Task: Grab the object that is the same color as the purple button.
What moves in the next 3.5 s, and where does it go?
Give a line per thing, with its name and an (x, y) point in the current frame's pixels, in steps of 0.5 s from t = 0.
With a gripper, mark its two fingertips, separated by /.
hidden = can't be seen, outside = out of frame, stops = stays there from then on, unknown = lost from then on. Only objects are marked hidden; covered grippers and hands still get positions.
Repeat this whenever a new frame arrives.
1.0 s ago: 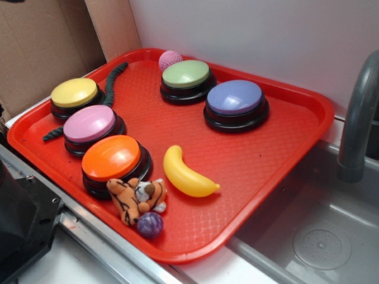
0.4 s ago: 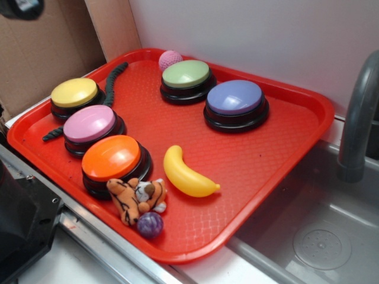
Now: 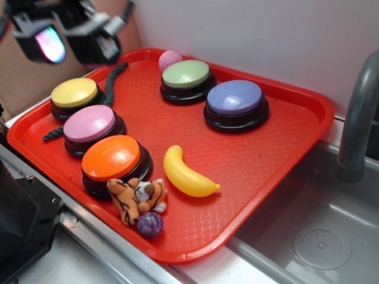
purple marbled ball: (150, 225) (150, 225) (150, 225) (148, 224) (148, 223) (147, 221) (137, 140) (122, 56)
robot's right gripper: (61, 65)/(103, 65) (123, 148)/(169, 159) (148, 213)/(192, 235) (146, 222)/(190, 244) (146, 218)/(177, 230) (147, 218)/(173, 228) (132, 150)/(159, 151) (118, 53)/(144, 49)

